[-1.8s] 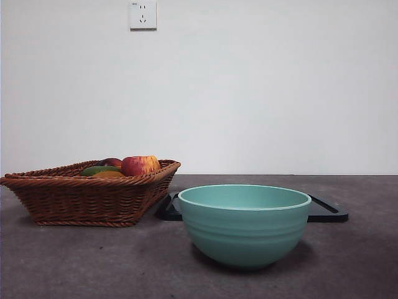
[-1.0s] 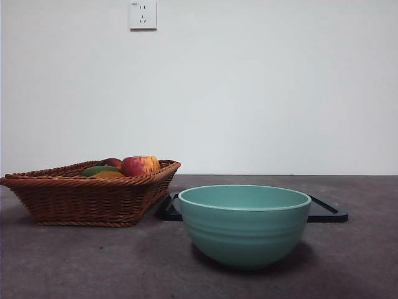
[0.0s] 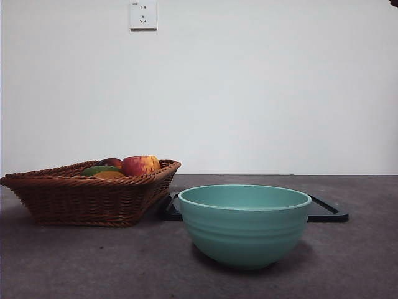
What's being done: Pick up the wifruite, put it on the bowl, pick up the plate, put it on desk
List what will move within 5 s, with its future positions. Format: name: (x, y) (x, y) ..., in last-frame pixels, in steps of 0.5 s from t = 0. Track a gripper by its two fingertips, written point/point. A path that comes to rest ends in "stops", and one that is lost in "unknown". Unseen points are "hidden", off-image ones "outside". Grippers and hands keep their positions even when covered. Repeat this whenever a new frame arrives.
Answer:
orange-brown fruit: (108, 188) (108, 188) (108, 188) (108, 188) (108, 188) (111, 139) (210, 109) (245, 212) (252, 221) stops
left gripper: outside outside (10, 42)/(46, 5) (68, 132)/(112, 118) (89, 180)/(127, 176) (95, 132)/(133, 134) (190, 106)/(237, 100) (225, 208)/(274, 213) (226, 187)/(288, 184) (148, 38)/(210, 26) (59, 55)/(97, 0)

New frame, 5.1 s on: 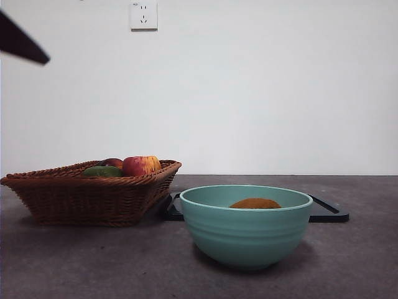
orange-brown fruit: (254, 222) (254, 222) (254, 222) (256, 222) (260, 209) (258, 147) (251, 160) (249, 181) (247, 187) hidden hidden
teal bowl: (244, 226) (244, 226) (244, 226) (248, 224) (254, 212) (251, 152) (243, 163) (242, 182) (241, 188) stops
left gripper: (48, 61)/(83, 0) (45, 68)/(82, 2) (44, 70)/(82, 3) (44, 70)/(82, 3) (44, 70)/(82, 3) (44, 70)/(82, 3) (44, 70)/(82, 3) (39, 74)/(78, 7) (35, 76)/(74, 9) stops
right gripper: outside (349, 65)/(388, 100) (317, 126)/(353, 146) (289, 199)/(311, 203) (291, 205)/(299, 207) (284, 143)/(290, 145) (271, 154)/(277, 156) (269, 173)/(275, 175) (263, 178)/(277, 182) (272, 112)/(290, 114) (335, 0)/(351, 1)

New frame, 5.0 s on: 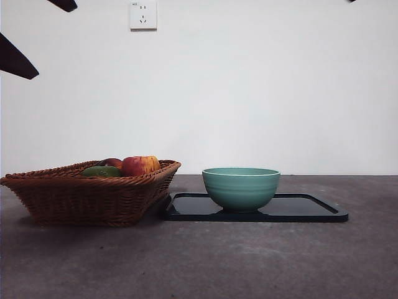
orange-brown fruit: hidden hidden hidden hidden hidden hidden hidden hidden (242, 167) (173, 25) (76, 18)
left gripper: (36, 76)/(75, 9) (37, 75)/(76, 8) (44, 70)/(80, 5) (88, 59)/(123, 1) (174, 79)/(210, 42) (220, 138)/(256, 125) (230, 177)/(264, 175) (234, 185)/(258, 185) (232, 163)/(255, 164) (156, 23)/(188, 23) (48, 6)/(92, 6)
right gripper: (335, 0)/(350, 1) (357, 0)/(372, 5) (372, 0)/(386, 8) (372, 0)/(386, 8) (375, 0)/(388, 10) (379, 0)/(392, 11) outside outside outside outside outside

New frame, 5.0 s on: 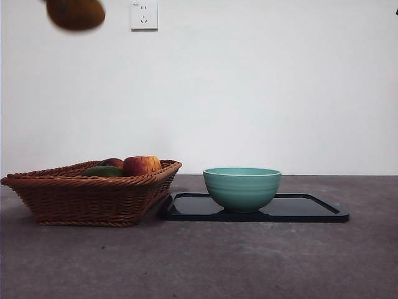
orange-brown fruit: (75, 12) (93, 157) (93, 183) (96, 189) stops
teal bowl: (241, 189) (241, 189) (241, 189) (241, 189) (241, 189) (241, 189) (241, 189) (241, 189) (241, 186) (247, 118) (242, 112)
left gripper: (47, 0)/(91, 0) (75, 151)/(111, 148) (72, 182)/(110, 179) (83, 106)/(120, 82) (80, 44)/(118, 10) (78, 35)/(117, 0) stops
right gripper: outside outside outside outside outside (313, 24)/(345, 47) (286, 83)/(315, 98) (263, 154)/(290, 161) (265, 179)/(279, 183) (278, 116)/(282, 118) (276, 106)/(282, 109)

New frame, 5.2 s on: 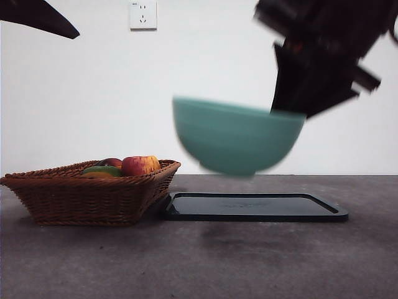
teal bowl: (238, 135) (243, 224) (240, 226) stops
left gripper: (78, 35)/(116, 0) (77, 36)/(116, 0) (77, 36)/(116, 0) (77, 35)/(114, 0) (81, 19)/(90, 2) (78, 16)/(82, 9) outside outside outside outside outside
right gripper: (272, 126)/(279, 129) (278, 211)/(287, 213) (267, 173)/(303, 181) (305, 42)/(338, 73) outside outside outside outside outside outside outside

